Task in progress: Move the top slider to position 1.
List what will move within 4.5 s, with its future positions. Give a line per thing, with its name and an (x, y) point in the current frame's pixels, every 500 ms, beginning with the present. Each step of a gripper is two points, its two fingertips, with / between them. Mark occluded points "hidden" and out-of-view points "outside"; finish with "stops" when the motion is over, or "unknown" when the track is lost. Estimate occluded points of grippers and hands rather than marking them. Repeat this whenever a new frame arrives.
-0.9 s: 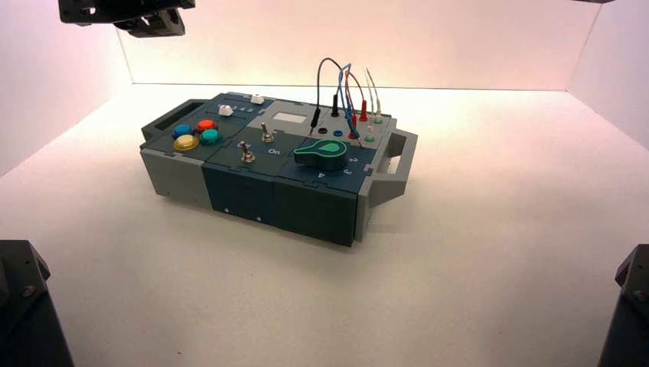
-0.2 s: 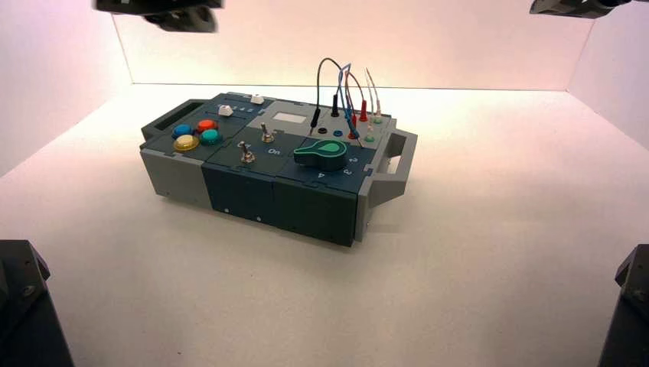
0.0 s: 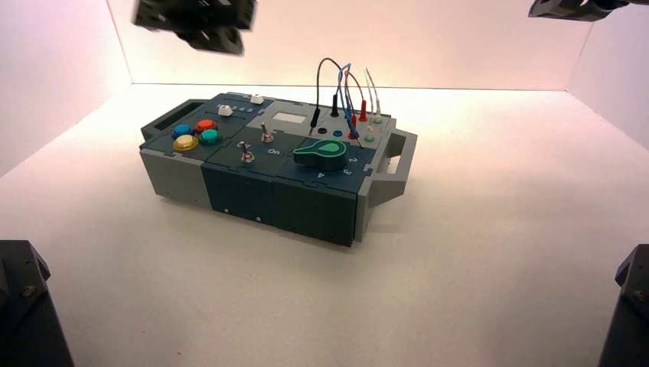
white slider knob: (258, 98) (258, 98) (258, 98) (258, 98) (258, 98) (237, 96) (230, 94) stops
robot's left gripper: (232, 45)/(233, 45) (259, 75)/(259, 75) (262, 81)/(262, 82) (255, 82)/(255, 82) (271, 95)/(271, 95) (245, 92)/(245, 92) (230, 92)/(230, 92) (250, 83)/(250, 83) (236, 59)/(236, 59) (172, 35)/(172, 35)
robot's right gripper: (545, 5)/(545, 5) (543, 11)/(543, 11) (543, 11)/(543, 11) (543, 10)/(543, 10) (544, 10)/(544, 10) (543, 10)/(543, 10) (544, 10)/(544, 10) (544, 10)/(544, 10) (542, 14)/(542, 14) (542, 17)/(542, 17)

